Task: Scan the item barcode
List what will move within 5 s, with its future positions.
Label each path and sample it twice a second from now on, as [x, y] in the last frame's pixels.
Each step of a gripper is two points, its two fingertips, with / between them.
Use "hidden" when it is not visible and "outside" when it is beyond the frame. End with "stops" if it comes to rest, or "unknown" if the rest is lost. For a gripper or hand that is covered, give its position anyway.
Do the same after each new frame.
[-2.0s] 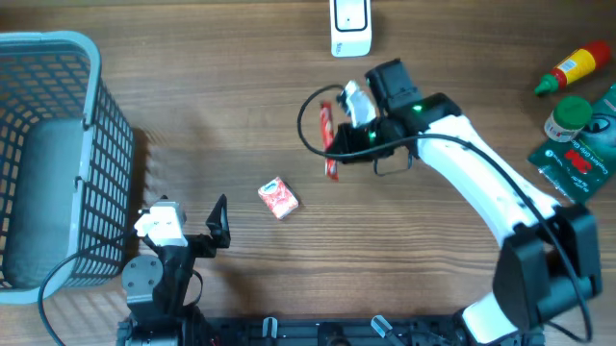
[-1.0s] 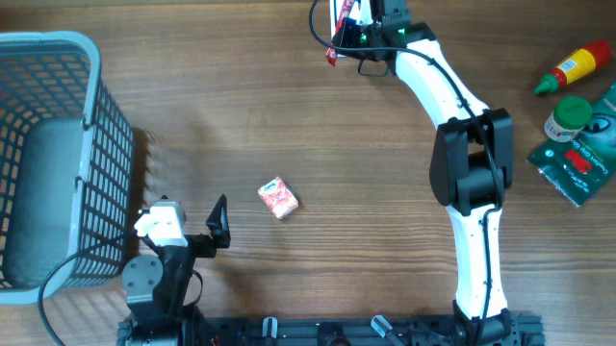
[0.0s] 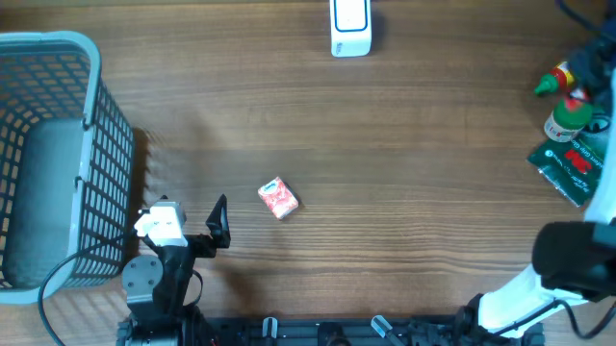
red stick sachet: [577, 94] [577, 173] [594, 208] hidden [598, 215] stops
small pink and white packet: [278, 198] [278, 198] [278, 198] [278, 198] [278, 198] [278, 198] [278, 198] [276, 198] [274, 198] [279, 208] [305, 230]
robot's right gripper: [602, 89]/[603, 90] [600, 189]/[600, 191] [608, 139]/outside [469, 89]/[498, 133] [329, 129]/[372, 143] [305, 188]/[332, 203] [277, 199]/[301, 219] [282, 189]/[301, 207] [283, 192]/[297, 208] [286, 205]/[287, 206] [321, 235]/[323, 237]

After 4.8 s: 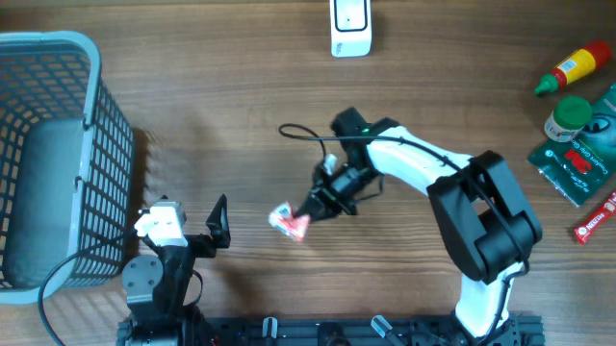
small pink and white packet: [289, 222] [328, 241] [340, 274] [341, 278] [350, 298] [349, 233] [379, 106] [383, 39] [366, 13] [355, 6] hidden
robot's right gripper: [300, 221]/[301, 222] [334, 237]/[336, 239] [345, 270]/[345, 272] [345, 270]/[345, 272] [355, 294]/[356, 296] [354, 230]/[355, 231] [388, 91]/[390, 91] [402, 44]/[404, 44] outside outside outside

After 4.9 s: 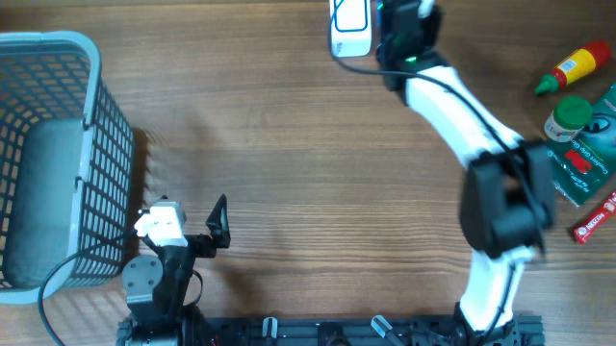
robot's right gripper: outside [533, 58]/[535, 60] [515, 96]/[538, 114] [551, 27]/[591, 72] [542, 89]/[582, 133] [546, 126]/[597, 162] [514, 122]/[565, 134] [488, 164]/[534, 155] [478, 166]/[521, 163] [464, 169]/[505, 179] [462, 170]/[508, 179]

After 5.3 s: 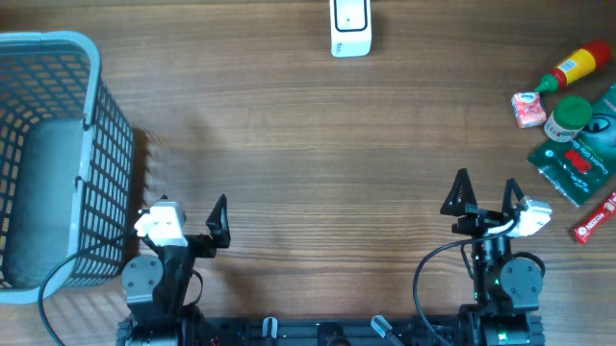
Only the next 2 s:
robot's left gripper: [171, 198]/[219, 198] [170, 184]/[221, 188] stops

